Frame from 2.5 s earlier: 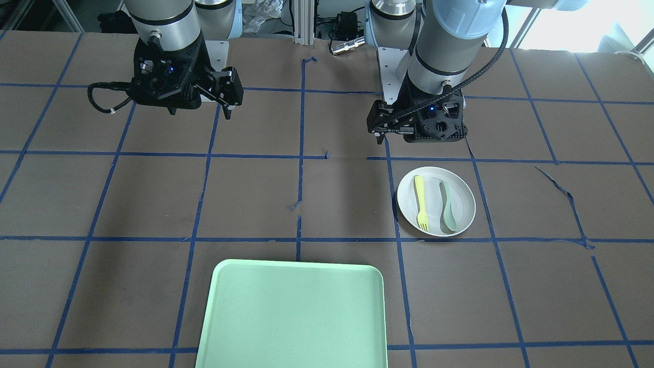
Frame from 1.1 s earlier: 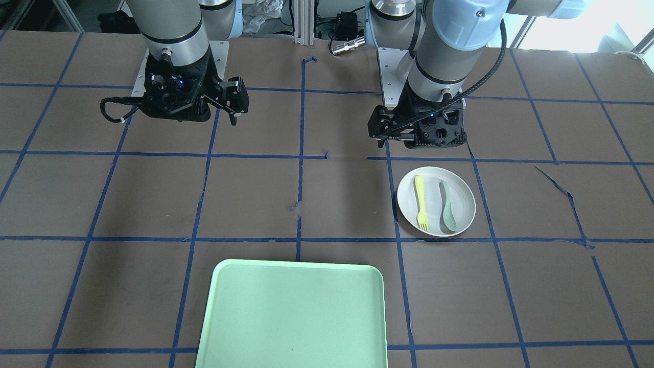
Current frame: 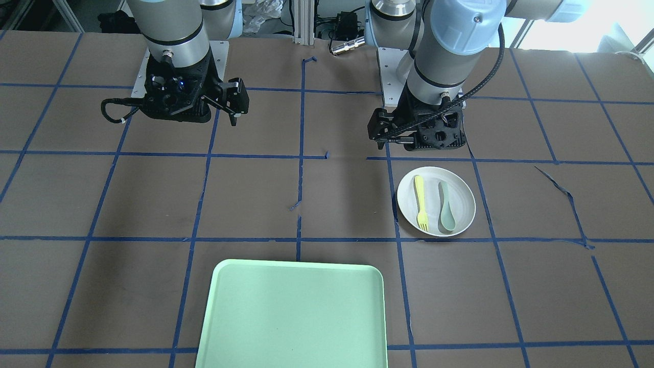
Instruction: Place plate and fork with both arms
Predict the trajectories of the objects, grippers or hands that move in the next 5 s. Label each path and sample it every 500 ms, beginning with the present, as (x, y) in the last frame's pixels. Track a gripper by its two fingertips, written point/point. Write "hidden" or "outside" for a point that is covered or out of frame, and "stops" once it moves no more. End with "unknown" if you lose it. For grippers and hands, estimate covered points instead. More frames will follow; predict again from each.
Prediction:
white round plate: (436, 201) (436, 201) (436, 201) (436, 201) (436, 201) (436, 201) (436, 203) (444, 209) (447, 217) (407, 252) (359, 284)
yellow plastic fork: (421, 202) (421, 202) (421, 202) (421, 202) (421, 202) (420, 203) (421, 205) (429, 213) (433, 222) (392, 257) (345, 290)
pale green spoon: (448, 206) (448, 206) (448, 206) (448, 206) (448, 206) (447, 206) (446, 208) (448, 213) (456, 219) (420, 254) (375, 286)
robot's left gripper: (425, 144)/(382, 147) (458, 156)/(417, 159) (495, 180)/(463, 181) (485, 192)/(460, 192) (478, 197)/(454, 197) (476, 198)/(455, 197) (469, 201)/(467, 201) (478, 203)/(477, 203) (483, 203)/(482, 203) (446, 234)/(444, 235) (395, 277)/(394, 277)

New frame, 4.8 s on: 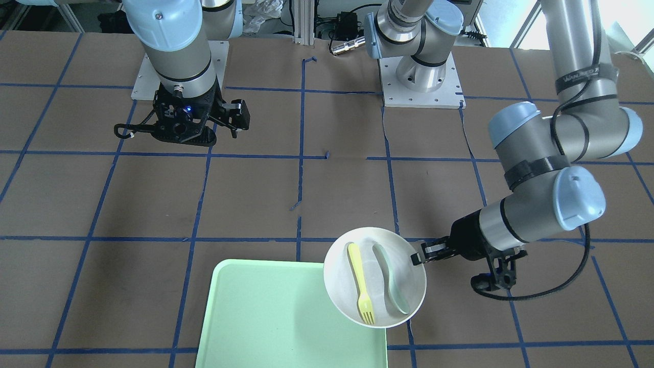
white round plate: (375, 277) (336, 295) (299, 311) stops
yellow plastic fork: (361, 283) (322, 300) (287, 315) stops
pale green spoon: (391, 279) (352, 297) (316, 314) (313, 314) stops
robot's left gripper: (416, 259)/(415, 259) (368, 294)/(367, 294) (343, 298)/(341, 298) (339, 299)/(338, 299) (363, 300)/(335, 302) (422, 257)/(381, 257) (444, 196)/(399, 193) (444, 171)/(400, 168) stops
robot's right gripper: (234, 134)/(188, 129) (234, 133)/(188, 129) (234, 134)/(189, 129) (234, 135)/(189, 130) (233, 141)/(187, 136) (239, 176)/(191, 171) (257, 233)/(211, 227) (282, 275)/(245, 271) (288, 295)/(259, 291) (293, 301)/(268, 297) (297, 299)/(274, 296)

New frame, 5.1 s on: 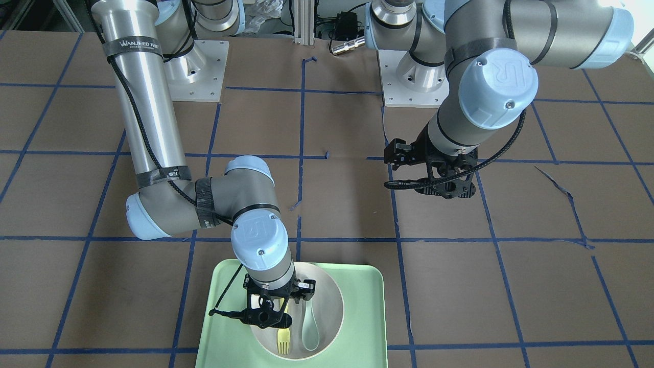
yellow plastic fork: (284, 315) (282, 314) (279, 314) (263, 315) (234, 317) (226, 318) (230, 318) (232, 317) (229, 316) stops
robot's left gripper: (439, 169)/(396, 166) (439, 169)/(396, 166) (440, 170)/(396, 166) (441, 170)/(397, 166) (440, 170)/(397, 166) (440, 170)/(396, 167) (439, 170)/(396, 167) (439, 170)/(396, 167) (439, 170)/(396, 167) (440, 169)/(396, 166) (435, 157)/(389, 159)
robot's right gripper: (298, 298)/(274, 296) (295, 298)/(277, 296) (290, 296)/(285, 295) (285, 294)/(280, 294) (244, 298)/(239, 298) (230, 298)/(225, 299) (236, 299)/(230, 300) (239, 291)/(208, 293) (230, 269)/(186, 270) (210, 221)/(162, 220) (212, 162)/(161, 161)

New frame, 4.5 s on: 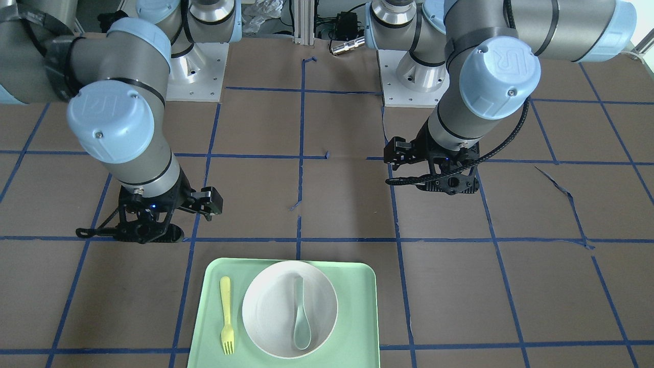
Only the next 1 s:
robot's right gripper: (209, 218)/(161, 217) (212, 159)/(162, 159) (219, 140)/(167, 141)

